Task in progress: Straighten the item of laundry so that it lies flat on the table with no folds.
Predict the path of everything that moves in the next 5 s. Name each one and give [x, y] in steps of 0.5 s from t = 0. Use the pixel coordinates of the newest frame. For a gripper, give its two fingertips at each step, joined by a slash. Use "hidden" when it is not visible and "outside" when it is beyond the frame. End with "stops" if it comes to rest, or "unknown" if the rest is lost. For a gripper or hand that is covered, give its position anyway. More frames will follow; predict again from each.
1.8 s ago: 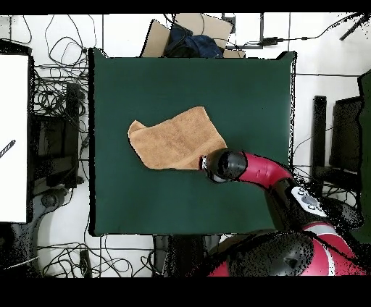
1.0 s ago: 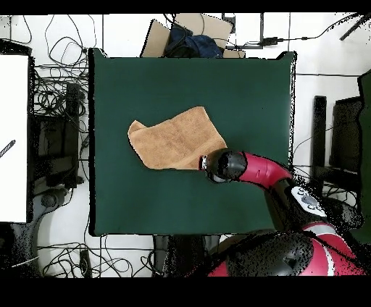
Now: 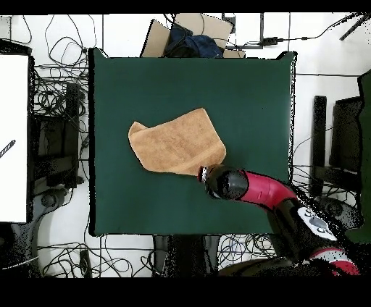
tan towel: [178, 145] [178, 148] [178, 150] [180, 154] [181, 156] [179, 156] [178, 156] [176, 158] stops
gripper: [207, 173]/[207, 173] [206, 178]/[206, 178] [201, 182]/[201, 182] [204, 185]/[204, 185] [208, 186]/[208, 186] [206, 185]/[206, 185] [201, 188]/[201, 188] [197, 191]/[197, 191] stops

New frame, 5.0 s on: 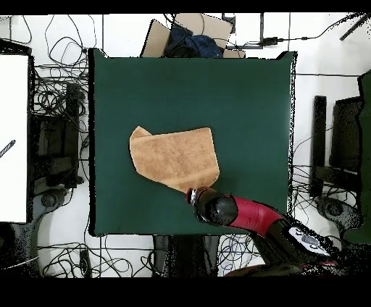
gripper: [195, 192]/[196, 193] [191, 195]/[201, 195] [189, 195]/[199, 196] [172, 187]/[182, 186] [174, 176]/[184, 177] [177, 169]/[188, 170] [182, 157]/[193, 158] [186, 145]/[197, 146] [187, 141]/[198, 143] [186, 141]/[197, 143] [185, 144]/[196, 146]

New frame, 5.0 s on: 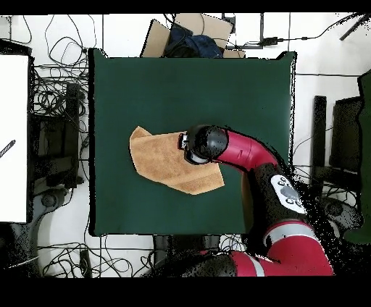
gripper: [185, 144]/[196, 145] [186, 142]/[197, 143] [188, 138]/[199, 139] [189, 137]/[200, 138] [188, 137]/[199, 139] [188, 137]/[199, 138] [187, 138]/[198, 140] [185, 143]/[196, 145] stops

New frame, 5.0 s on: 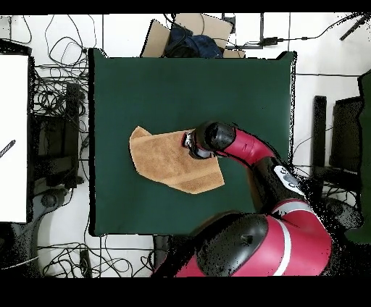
gripper: [184, 144]/[193, 147] [182, 139]/[192, 140] [178, 127]/[190, 128] [179, 127]/[190, 128] [181, 129]/[192, 131] [187, 135]/[197, 137] [193, 139]/[203, 141] [193, 141]/[203, 144] [191, 141]/[201, 144] [189, 142]/[199, 145] [188, 143]/[198, 145]

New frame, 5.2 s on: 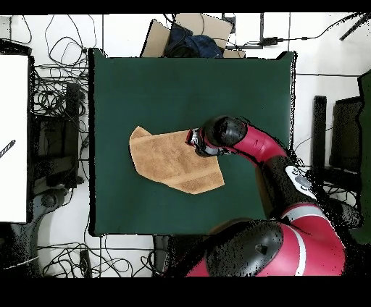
gripper: [188, 143]/[198, 145] [188, 143]/[198, 145] [188, 142]/[197, 144] [182, 136]/[192, 138] [182, 136]/[192, 138] [183, 136]/[193, 138] [183, 135]/[193, 138] [180, 137]/[191, 139] [176, 136]/[186, 138] stops

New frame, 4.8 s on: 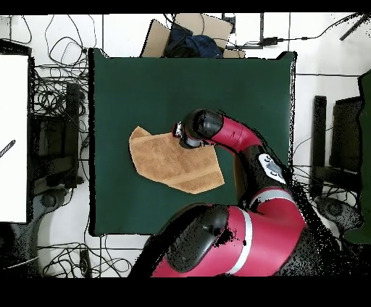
tan towel: [177, 160] [177, 160] [177, 160] [177, 159] [177, 159] [177, 159] [177, 159] [177, 158] [178, 158] [180, 154] [183, 148]
gripper: [176, 135]/[186, 137] [176, 135]/[186, 137] [179, 136]/[186, 137] [184, 137]/[184, 137] [184, 137]/[184, 137] [184, 136]/[184, 136] [184, 136]/[184, 136] [185, 136]/[185, 136] [185, 136]/[185, 136] [189, 130]/[189, 130] [192, 125]/[192, 125]

